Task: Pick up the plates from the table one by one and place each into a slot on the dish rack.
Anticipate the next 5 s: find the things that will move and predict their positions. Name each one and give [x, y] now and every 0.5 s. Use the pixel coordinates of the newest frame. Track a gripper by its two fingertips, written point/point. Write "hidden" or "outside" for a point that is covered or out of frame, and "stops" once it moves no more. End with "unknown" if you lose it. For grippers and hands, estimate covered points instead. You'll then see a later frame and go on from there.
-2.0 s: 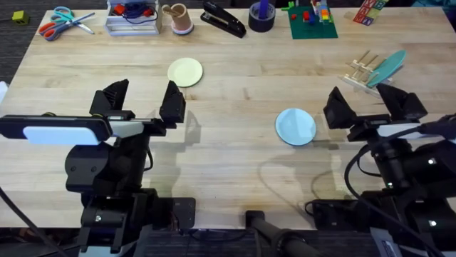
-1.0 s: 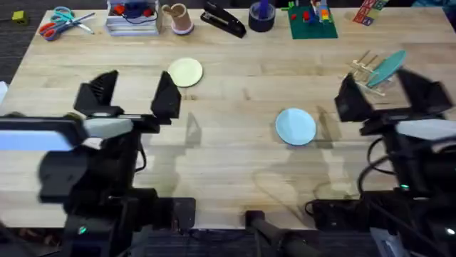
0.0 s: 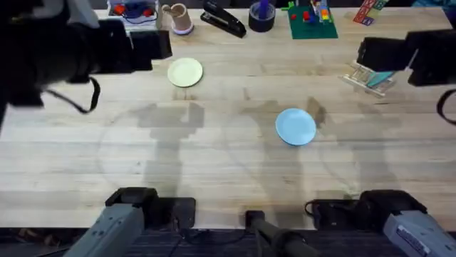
robot's left gripper: [108, 45]/[156, 42] [126, 48]/[168, 45] [127, 47]/[168, 44] [145, 44]/[145, 44] [152, 44]/[152, 44] [165, 50]/[165, 50] [171, 62]/[171, 62] [173, 69]/[173, 69] stops
robot's right gripper: [367, 46]/[418, 43] [359, 40]/[406, 38] [359, 39]/[407, 37] [359, 39]/[407, 37] [359, 39]/[407, 37] [360, 38]/[407, 37] [360, 38]/[407, 37] [360, 38]/[407, 37] [360, 38]/[407, 37] [347, 41]/[389, 43] [281, 33]/[313, 43]

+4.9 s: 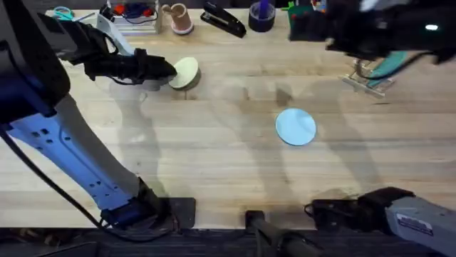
pale yellow plate: [183, 72] [183, 72] [183, 72] [183, 72] [183, 72] [181, 72] [181, 71] [206, 59] [237, 43] [276, 33] [343, 50]
robot's left gripper: [174, 70]/[174, 70] [174, 70]/[174, 70] [174, 70]/[174, 70] [174, 70]/[174, 70] [174, 70]/[174, 70] [173, 70]/[173, 70] [173, 70]/[173, 70] [168, 68]/[168, 68] [163, 45]/[163, 45] [192, 42]/[192, 42] [230, 57]/[230, 57]
robot's right gripper: [295, 37]/[328, 46] [237, 34]/[265, 50] [202, 49]/[226, 66] [182, 48]/[206, 66] [173, 57]/[198, 73] [185, 71]/[188, 73] [188, 72]/[188, 72] [200, 59]/[200, 59] [225, 37]/[225, 37] [289, 31]/[289, 31] [355, 50]/[355, 50]

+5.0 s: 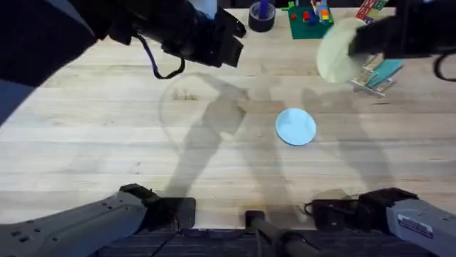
pale yellow plate: [343, 50] [368, 43] [430, 31] [446, 38] [455, 41] [450, 41] [431, 42] [408, 49] [394, 54] [387, 58] [380, 61]
robot's left gripper: [230, 57]/[230, 57] [209, 53]/[249, 62] stops
robot's right gripper: [355, 50]/[355, 50] [381, 42]/[381, 42] outside outside outside outside [454, 32]/[454, 32] [421, 42]/[421, 42] [408, 40]/[408, 40] [398, 48]/[398, 48] [391, 54]/[391, 54]

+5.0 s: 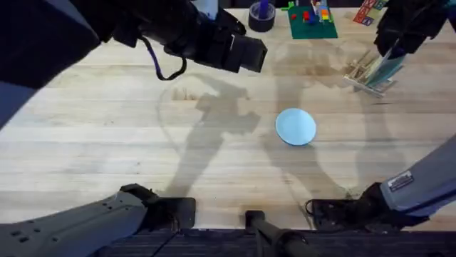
robot's left gripper: [209, 53]/[249, 62] [209, 53]/[249, 62] [209, 53]/[249, 61] [209, 53]/[249, 61] [209, 53]/[249, 61] [209, 54]/[249, 61] [209, 53]/[249, 61] [209, 54]/[249, 61] [241, 62]/[241, 62] [265, 86]/[265, 86] [276, 100]/[276, 100]
robot's right gripper: [391, 54]/[391, 54] [390, 54]/[390, 54] [388, 54]/[393, 55] [391, 54]/[396, 55] [416, 12]/outside [423, 11]/outside [451, 48]/outside [398, 121]/[449, 140] [396, 125]/[446, 142] stops

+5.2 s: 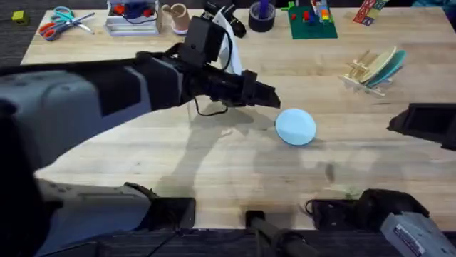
robot's left gripper: [278, 103]/[278, 103] [284, 119]/[284, 119] [287, 121]/[287, 121] [284, 126]/[284, 126] [284, 126]/[284, 126] [284, 125]/[284, 125] [286, 104]/[286, 104] [285, 112]/[285, 112] [288, 118]/[288, 118] [287, 125]/[287, 125] [287, 124]/[287, 124]

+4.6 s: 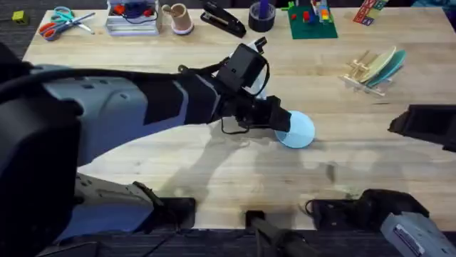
robot's right gripper: [398, 127]/[450, 144] [398, 127]/[450, 144] [398, 127]/[450, 144] [396, 127]/[447, 144] [358, 128]/[396, 144] [345, 129]/[371, 150] [349, 114]/[360, 135] [350, 103]/[358, 121] [333, 113]/[341, 127] [317, 116]/[326, 128] [303, 114]/[314, 125]

